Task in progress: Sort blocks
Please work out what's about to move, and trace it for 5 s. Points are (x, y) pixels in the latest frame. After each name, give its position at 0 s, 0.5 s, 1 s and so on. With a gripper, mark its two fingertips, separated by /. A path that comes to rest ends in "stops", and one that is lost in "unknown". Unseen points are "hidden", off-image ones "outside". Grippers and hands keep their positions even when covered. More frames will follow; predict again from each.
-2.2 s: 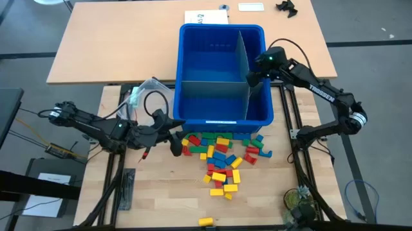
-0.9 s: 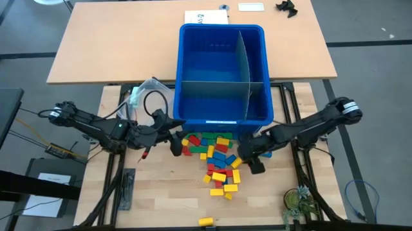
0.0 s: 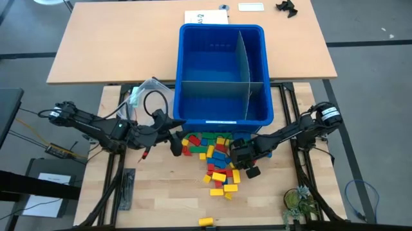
yellow cylinder block: (236, 163) (236, 155) (232, 132) (245, 82) (248, 72) hidden hidden hidden hidden hidden hidden
robot's right gripper: (240, 164)/(238, 159) (240, 157)/(239, 151) (234, 136)/(234, 130) (244, 85)/(248, 81) (250, 75)/(256, 71) (250, 79)/(258, 72) (242, 97)/(246, 88) (239, 142)/(239, 132) (241, 168)/(240, 159) (238, 178)/(236, 167) (234, 184)/(231, 173)

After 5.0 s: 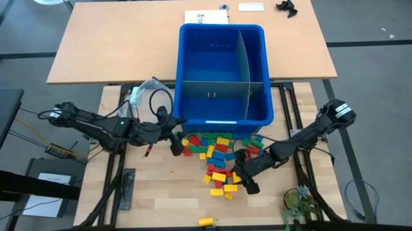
yellow rectangular block: (237, 176) (239, 176) (241, 176) (245, 174) (250, 171) hidden hidden hidden hidden hidden hidden
robot's right gripper: (234, 184)/(231, 173) (237, 185)/(234, 173) (238, 178)/(235, 167) (250, 172)/(247, 162) (256, 173)/(248, 167) (250, 173)/(246, 170) (248, 172)/(248, 172) (246, 175)/(242, 166) (241, 178)/(237, 166) (240, 176)/(239, 168) (237, 172)/(237, 167)

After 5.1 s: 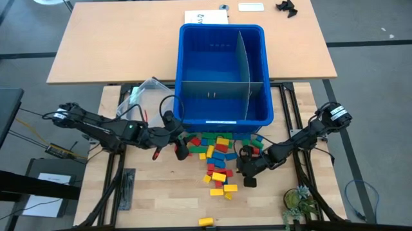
yellow rectangular block: hidden hidden (239, 143) (249, 96) (255, 67) hidden (252, 81) stops
yellow rectangular block: (219, 177) (219, 177) (219, 177) (219, 177) (219, 177) (219, 177) (219, 177) (219, 177) (219, 177) (220, 170) (223, 159)
robot's left gripper: (193, 126)/(197, 135) (193, 126)/(197, 135) (193, 126)/(197, 135) (193, 126)/(197, 135) (193, 126)/(197, 135) (194, 125)/(198, 135) (198, 123)/(202, 132) (198, 129)/(201, 139) (198, 129)/(201, 139) (199, 129)/(202, 139) (201, 132)/(204, 142)
robot's right gripper: (237, 172)/(237, 167) (236, 174)/(236, 169) (231, 141)/(232, 136) (246, 76)/(249, 72) (252, 65)/(257, 61) (252, 76)/(260, 67) (241, 136)/(242, 125) (223, 173)/(222, 161) (220, 182)/(219, 171) (222, 180)/(221, 170) (225, 175)/(224, 169)

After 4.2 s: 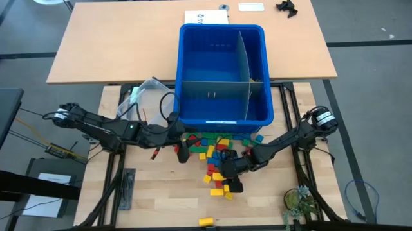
yellow rectangular block: (219, 177) (221, 166) (224, 154) (244, 93) (255, 68) hidden hidden hidden hidden hidden hidden
robot's left gripper: (198, 129)/(201, 139) (200, 131)/(204, 141) (199, 132)/(202, 141) (195, 126)/(199, 136) (196, 128)/(199, 139) (191, 133)/(194, 143) (179, 142)/(183, 150) (186, 139)/(191, 145) (185, 140)/(190, 146) (180, 137)/(186, 143) (188, 145)/(192, 152)
robot's right gripper: (223, 182)/(222, 170) (223, 178)/(222, 171) (227, 165)/(227, 159) (243, 91)/(247, 87) (255, 71)/(261, 68) (248, 87)/(254, 80) (240, 119)/(244, 110) (238, 122)/(242, 114) (237, 125)/(241, 117) (236, 127)/(240, 119) (236, 129)/(240, 121)

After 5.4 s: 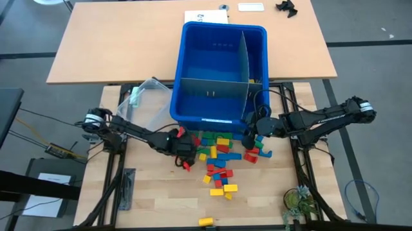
small yellow cube: hidden hidden hidden hidden hidden (198, 145) (204, 135) (210, 136) (216, 137) (253, 79) (256, 67)
robot's left gripper: (185, 145)/(189, 152) (189, 146)/(188, 154) (188, 142)/(189, 150) (189, 145)/(189, 152) (191, 149)/(191, 154) (199, 142)/(199, 149) (205, 134)/(205, 140) (213, 138)/(213, 144) (211, 129)/(211, 140) (189, 116)/(194, 127) (191, 122)/(196, 133)
robot's right gripper: (236, 129)/(240, 121) (236, 129)/(240, 121) (236, 130)/(240, 122) (236, 130)/(240, 122) (236, 139)/(238, 130) (231, 142)/(231, 133) (220, 145)/(222, 132) (207, 144)/(211, 136) (212, 134)/(215, 129) (250, 77)/(256, 72) (253, 69)/(257, 65)

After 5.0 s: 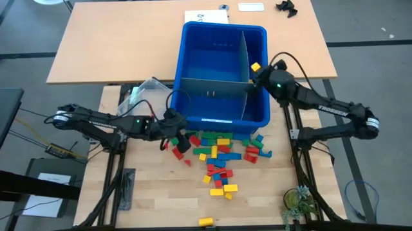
robot's left gripper: (191, 122)/(196, 133) (191, 122)/(196, 133) (192, 124)/(196, 135) (192, 126)/(196, 137) (193, 134)/(196, 145) (200, 148)/(199, 159) (202, 153)/(201, 163) (203, 155)/(201, 164) (203, 157)/(202, 165) (203, 158)/(202, 164) (202, 151)/(202, 157)
robot's right gripper: (253, 69)/(257, 65) (255, 71)/(259, 68) (254, 73)/(258, 70) (252, 77)/(262, 68) (245, 126)/(246, 115) (234, 154)/(234, 143) (219, 162)/(220, 152) (216, 163)/(218, 154) (216, 163)/(217, 154) (216, 163)/(217, 155) (219, 165)/(218, 157)

